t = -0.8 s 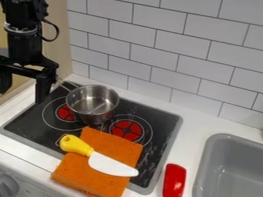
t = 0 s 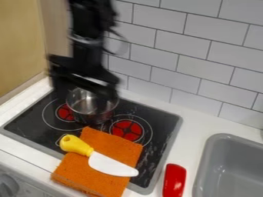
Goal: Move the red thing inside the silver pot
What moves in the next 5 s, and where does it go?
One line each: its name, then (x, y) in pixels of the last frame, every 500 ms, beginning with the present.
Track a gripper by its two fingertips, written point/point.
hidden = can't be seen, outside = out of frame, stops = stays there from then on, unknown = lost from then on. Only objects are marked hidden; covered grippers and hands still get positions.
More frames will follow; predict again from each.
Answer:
red and white toy sushi: (174, 182) (174, 182) (174, 182) (174, 182) (173, 181) (172, 169) (136, 121) (102, 92) (96, 93) (96, 98) (96, 102)
black robot gripper: (60, 97)/(103, 114) (133, 139)/(174, 172) (159, 168)/(200, 194) (157, 173)/(191, 194) (157, 176)/(186, 193) (159, 164)/(186, 180) (124, 119)/(148, 129) (91, 93)/(114, 100) (85, 94)/(108, 100) (84, 99)/(107, 105) (82, 102)/(108, 107)

